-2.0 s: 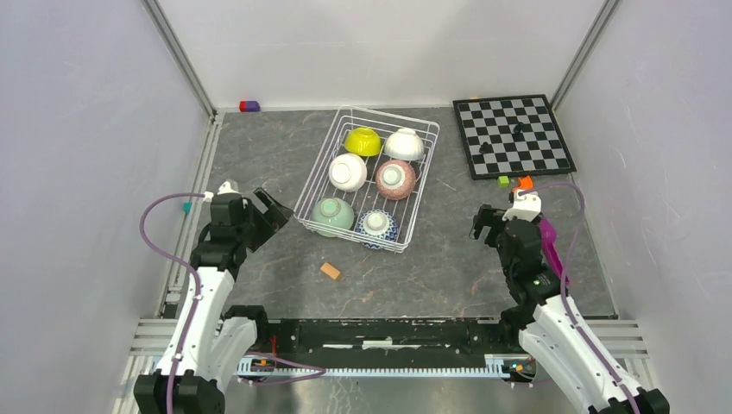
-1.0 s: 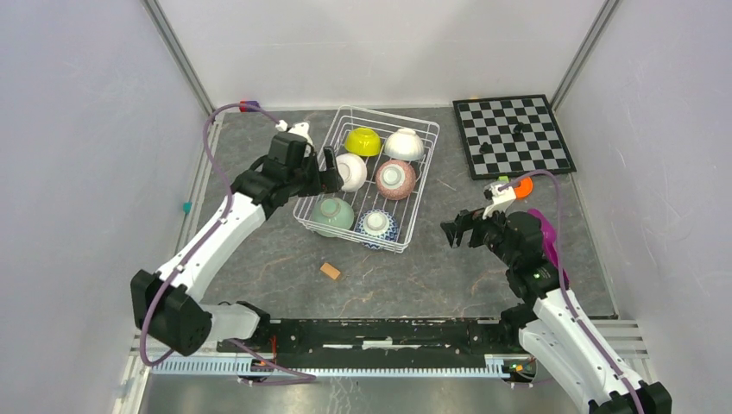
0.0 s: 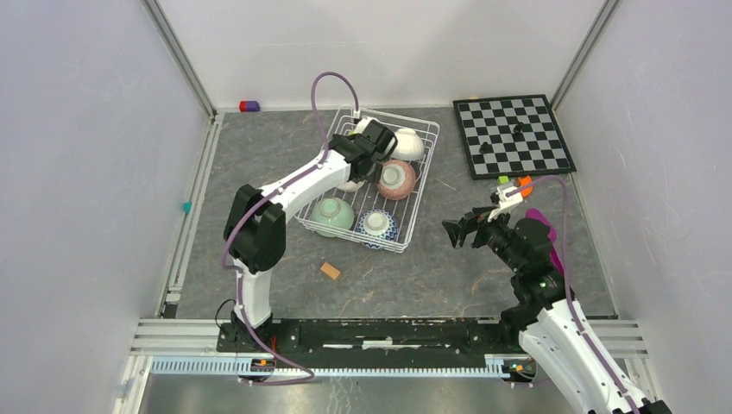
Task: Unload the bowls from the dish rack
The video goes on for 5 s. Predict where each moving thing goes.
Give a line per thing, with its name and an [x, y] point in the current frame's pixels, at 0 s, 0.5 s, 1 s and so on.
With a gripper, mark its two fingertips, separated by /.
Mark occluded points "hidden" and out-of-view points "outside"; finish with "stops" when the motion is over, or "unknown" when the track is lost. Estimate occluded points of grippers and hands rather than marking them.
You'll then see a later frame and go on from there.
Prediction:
small white bowl: [348, 172] [348, 172] [345, 170] [342, 168] [335, 164] hidden [291, 168] [280, 186] [280, 207] [276, 213] [273, 207]
robot's left gripper: [335, 169]/[365, 175] [342, 174]/[371, 182] [337, 172]/[363, 180] [337, 166]/[357, 171] [331, 163]/[351, 167] [312, 160]/[335, 159] [279, 174]/[290, 160] [269, 196]/[274, 178] [270, 216]/[277, 195] [265, 233]/[274, 206] [264, 227]/[264, 227]

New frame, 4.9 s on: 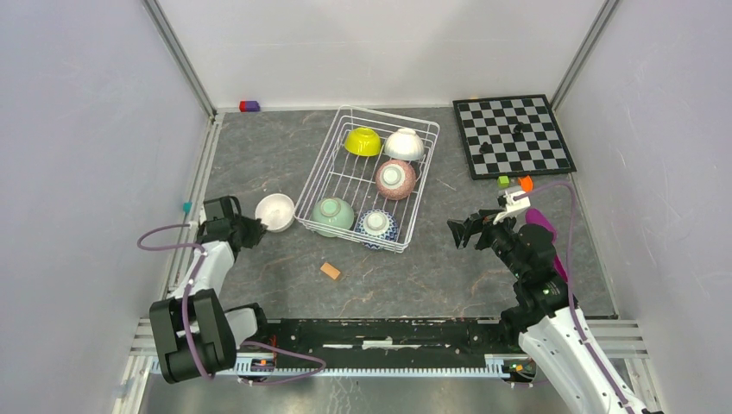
small white bowl: [274, 212] [264, 187] [263, 182] [263, 182] [263, 182] hidden [263, 182] stops
robot's left gripper: [264, 228]/[264, 227] [257, 204]/[257, 204] [254, 199]/[255, 196] [245, 201]/[254, 175] [244, 199]/[264, 175] [283, 185]/[312, 174] [320, 193]/[352, 197] [323, 205]/[354, 215] [320, 218]/[346, 227] [327, 216]/[349, 224] [319, 204]/[347, 212]
robot's right gripper: [449, 220]/[477, 211] [447, 212]/[476, 203] [445, 213]/[474, 204] [447, 215]/[476, 205] [452, 220]/[481, 214] [454, 229]/[484, 228] stops

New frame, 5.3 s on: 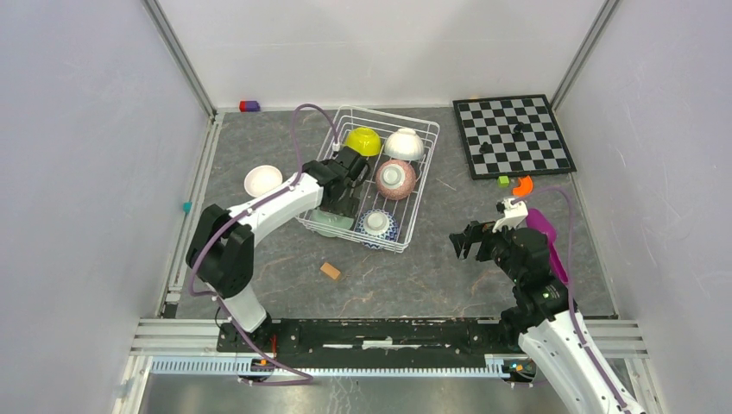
pale green bowl: [333, 216] [334, 215] [337, 213] [346, 212] [358, 210] [368, 204] [381, 195] [393, 188] [422, 180] [469, 182] hidden
robot's left gripper: [317, 206]/[345, 213] [323, 202]/[344, 204] [325, 201]/[344, 202] [325, 197]/[344, 197] [343, 200]/[360, 199] [348, 193]/[364, 190] [364, 179]/[377, 173] [374, 181]/[384, 173] [362, 174]/[379, 164] [296, 177]/[324, 162] [288, 187]/[316, 171]
robot's right gripper: [451, 235]/[479, 229] [450, 235]/[479, 230] [451, 235]/[479, 230] [450, 235]/[479, 231] [437, 229]/[461, 224] [404, 210]/[423, 202] [389, 202]/[406, 194] [390, 194]/[398, 189] [404, 195]/[404, 195] [453, 195]/[453, 195] [478, 201]/[478, 201]

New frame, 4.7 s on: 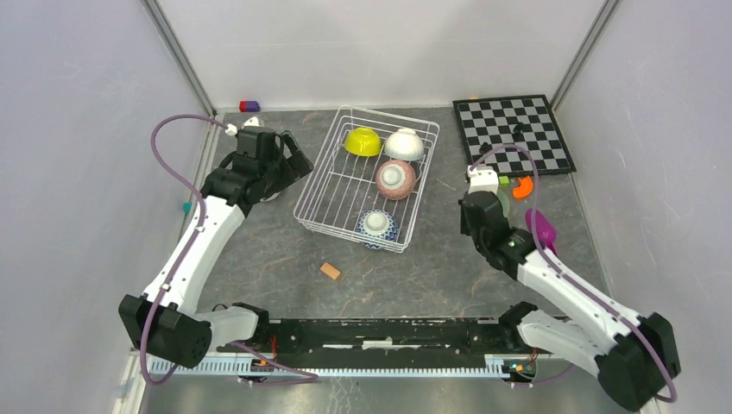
robot's left gripper: [283, 183]/[311, 165] [301, 190]/[328, 178] [330, 194]/[353, 187] [335, 201]/[358, 195] [358, 202]/[384, 201] [362, 203]/[392, 205] [361, 192]/[392, 191] [355, 170]/[381, 155] [358, 154]/[380, 133] [348, 158]/[369, 136] [352, 160]/[371, 138]
robot's right gripper: [470, 211]/[470, 211] [477, 198]/[477, 198] [485, 213]/[485, 213] [473, 213]/[494, 214] [472, 197]/[495, 197] [466, 204]/[497, 200] [448, 213]/[478, 203] stops

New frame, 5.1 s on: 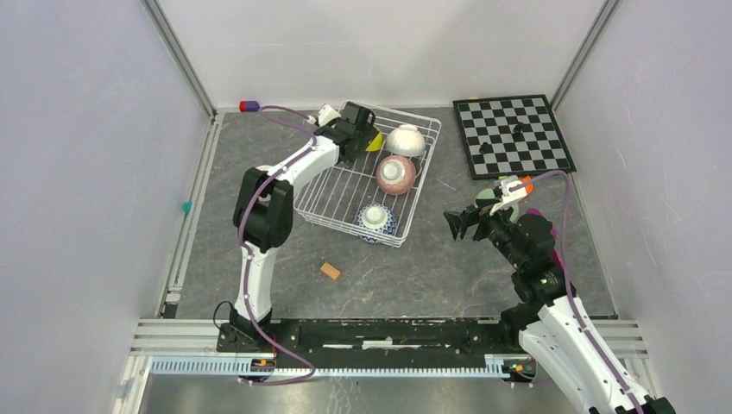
yellow bowl: [366, 138] [367, 136] [367, 136] [367, 135] [371, 130] [374, 126] [372, 127] [371, 126] [364, 117] [341, 111] [270, 172]
robot's left gripper: [353, 157]/[371, 135] [354, 150]/[371, 128] [357, 133]/[373, 109] [356, 145]/[372, 122] [358, 138]/[370, 120] [369, 117]/[373, 111] [371, 118]/[378, 109] [376, 111]/[379, 107] [374, 105]/[374, 105] [354, 94]/[354, 94] [268, 152]/[268, 152]
robot's right gripper: [446, 211]/[475, 200] [446, 210]/[475, 200] [446, 211]/[475, 200] [446, 211]/[475, 200] [445, 211]/[475, 200] [445, 211]/[475, 200] [445, 210]/[475, 199] [445, 211]/[474, 200] [445, 210]/[474, 200] [450, 212]/[480, 201] [457, 218]/[488, 207]

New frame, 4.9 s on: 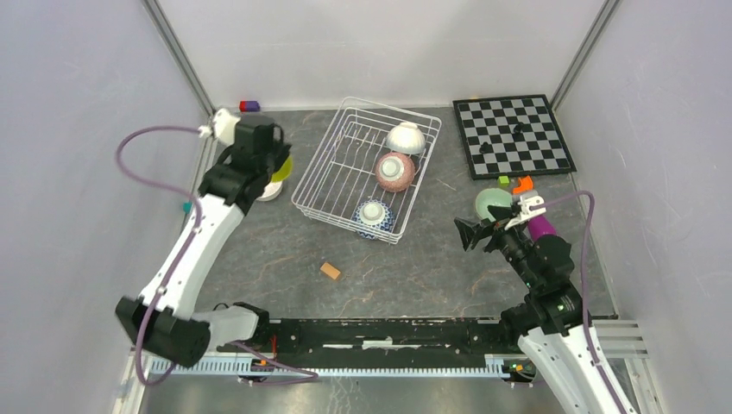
yellow bowl: [276, 167] [242, 196] [255, 170] [262, 177] stops
robot's left gripper: [282, 145]/[282, 145] [254, 178]/[254, 178] [267, 157]/[267, 157] [260, 171]/[280, 156] [269, 170]/[294, 156] [322, 166]/[350, 161] [364, 170]/[393, 169] [374, 170]/[400, 170] [379, 171]/[392, 169] [375, 177]/[386, 174] [375, 179]/[384, 175]
robot's right gripper: [456, 218]/[486, 206] [460, 221]/[491, 210] [458, 221]/[489, 209] [460, 220]/[491, 209] [461, 221]/[493, 209] [461, 224]/[492, 213] [459, 225]/[490, 214] [458, 226]/[489, 215] [457, 226]/[488, 215] [432, 204]/[455, 194] [407, 166]/[427, 160]

